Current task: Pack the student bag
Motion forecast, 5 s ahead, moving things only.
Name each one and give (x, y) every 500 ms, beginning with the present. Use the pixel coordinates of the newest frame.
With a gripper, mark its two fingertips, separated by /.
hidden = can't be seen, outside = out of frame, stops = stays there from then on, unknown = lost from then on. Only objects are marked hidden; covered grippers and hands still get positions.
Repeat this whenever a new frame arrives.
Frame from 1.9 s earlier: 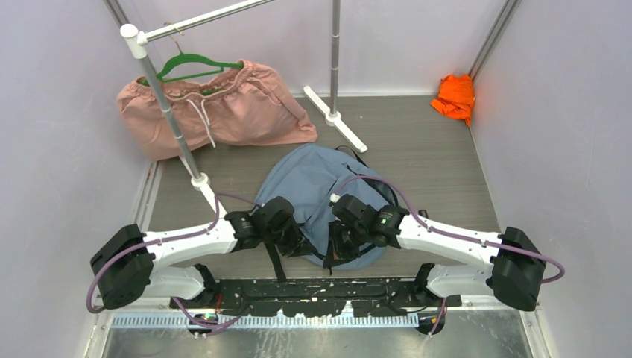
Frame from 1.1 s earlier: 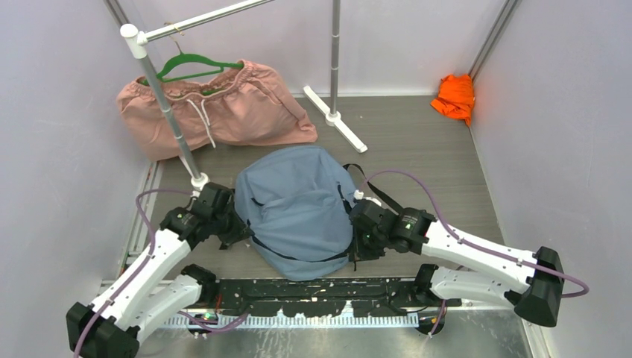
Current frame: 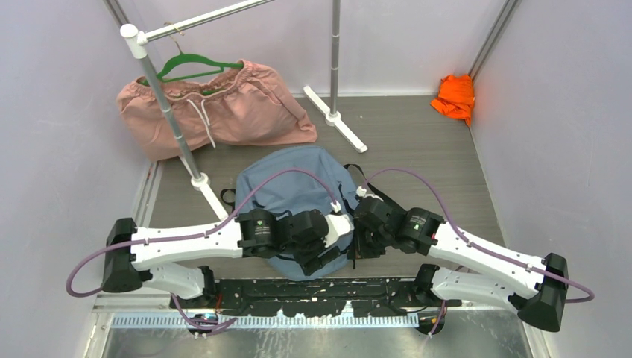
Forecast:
robot's left gripper: (313, 243)/(323, 265) (323, 257)/(328, 271) (318, 263)/(319, 264) (303, 262)/(303, 263) (289, 254)/(297, 268) (334, 244)/(347, 259) (342, 245)/(343, 246) (332, 258)/(335, 260) (337, 246)/(353, 262) (334, 253)/(335, 254) (328, 262)/(329, 263)
robot's right gripper: (350, 257)/(350, 257) (348, 256)/(349, 256) (351, 255)/(351, 255) (359, 233)/(359, 233) (356, 232)/(356, 232) (355, 233)/(356, 233) (359, 233)/(359, 233) (360, 227)/(360, 227) (360, 225)/(360, 225) (358, 227)/(358, 227) (355, 218)/(355, 218)

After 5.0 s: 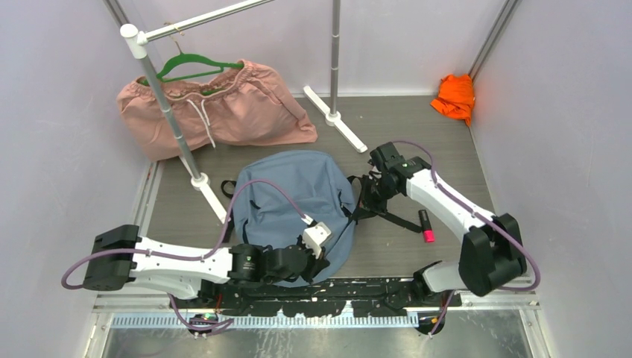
robot's left gripper: (328, 262)/(328, 263) (327, 263)/(328, 264) (326, 261)/(327, 261) (329, 268)/(330, 269) (330, 277)/(331, 277) (330, 279)/(331, 280) stops
robot's right gripper: (355, 217)/(355, 217) (348, 211)/(349, 211) (351, 202)/(351, 202) (355, 211)/(357, 212) (352, 194)/(367, 199) (347, 220)/(362, 223) (353, 227)/(353, 227) (355, 212)/(355, 212) (353, 203)/(371, 208) (345, 223)/(353, 229) (349, 227)/(352, 230)

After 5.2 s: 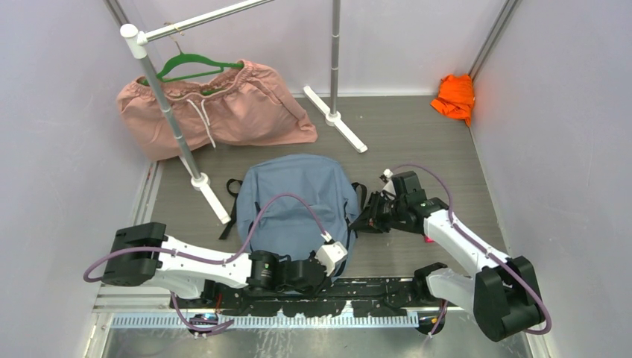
robot's left gripper: (330, 282)/(331, 283) (331, 283)/(332, 284) (334, 279)/(335, 280) (313, 233)/(328, 243) (247, 232)/(264, 228) (240, 227)/(257, 219) (261, 215)/(276, 209) (276, 216)/(292, 212) (277, 216)/(292, 215) (271, 215)/(288, 216) (262, 195)/(283, 200)
robot's right gripper: (351, 227)/(354, 229) (358, 224)/(358, 224) (355, 210)/(356, 210) (350, 180)/(370, 187) (293, 186)/(305, 187) (287, 210)/(291, 210) (294, 226)/(298, 226) (303, 210)/(322, 211) (306, 201)/(323, 209) (296, 185)/(310, 195) (288, 168)/(301, 177)

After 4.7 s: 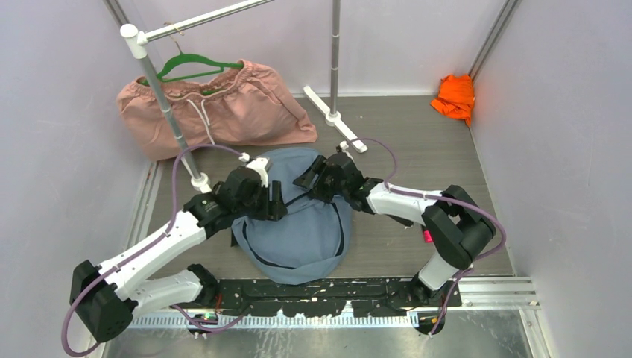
blue backpack: (293, 216) (290, 209) (289, 209) (290, 209) (292, 210) (308, 213) stops
black marker with pink cap: (427, 225) (427, 225) (427, 225) (427, 225) (427, 225) (427, 225) (427, 225) (423, 220) (422, 213) (420, 211) (416, 211)
robot's left gripper: (268, 207)/(286, 210) (265, 194)/(286, 200) (271, 185)/(284, 188) (272, 185)/(288, 189) (289, 185)/(290, 186) (314, 185)/(315, 186) (309, 180)/(310, 181) (305, 177)/(306, 178) stops
robot's right gripper: (295, 182)/(309, 191) (287, 165)/(300, 175) (287, 168)/(300, 178) (290, 166)/(303, 176) (363, 160)/(379, 175) (435, 198)/(453, 224) (417, 223)/(430, 247) (416, 223)/(425, 233) (408, 208)/(424, 224) (412, 194)/(433, 208) (413, 202)/(422, 208)

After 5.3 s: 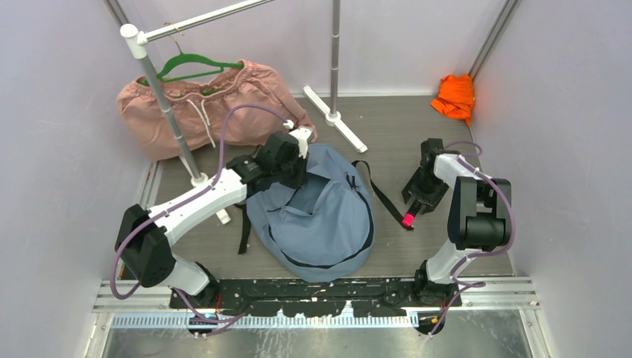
black marker with pink cap: (414, 211) (412, 208) (351, 208) (317, 200) (306, 192) (302, 194) (304, 195) stops
robot's left gripper: (304, 178)/(305, 179) (305, 179)/(306, 179) (305, 178)/(306, 178) (307, 179)/(307, 179) (303, 178)/(304, 178) (292, 172)/(306, 175) (257, 207)/(273, 205) (251, 218)/(268, 214) (259, 212)/(270, 210) (266, 207)/(278, 204) (276, 201)/(276, 201)
robot's right gripper: (407, 203)/(423, 213) (407, 206)/(415, 211) (356, 190)/(364, 194) (302, 201)/(309, 204) (303, 181)/(318, 189) (317, 187)/(325, 190) (316, 183)/(319, 184) (313, 190)/(316, 190) (309, 172)/(314, 173) (308, 179)/(314, 180) (309, 181)/(315, 182)

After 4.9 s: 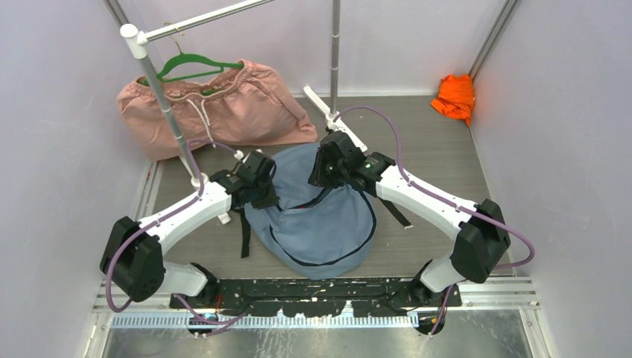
robot's left gripper: (275, 202)/(276, 202) (284, 196)/(285, 196) (292, 200)/(292, 200) (291, 197)/(292, 197) (293, 192)/(293, 192) (290, 188)/(291, 188) (273, 200)/(276, 199) (269, 218)/(274, 215) (269, 217)/(274, 215) (274, 215)/(278, 212) (274, 219)/(281, 213)
robot's right gripper: (309, 181)/(315, 182) (296, 189)/(308, 189) (295, 206)/(303, 206) (285, 205)/(295, 205) (283, 202)/(290, 202) (283, 200)/(294, 201) (284, 196)/(285, 196) (278, 193)/(290, 194) (283, 203)/(288, 203) stops

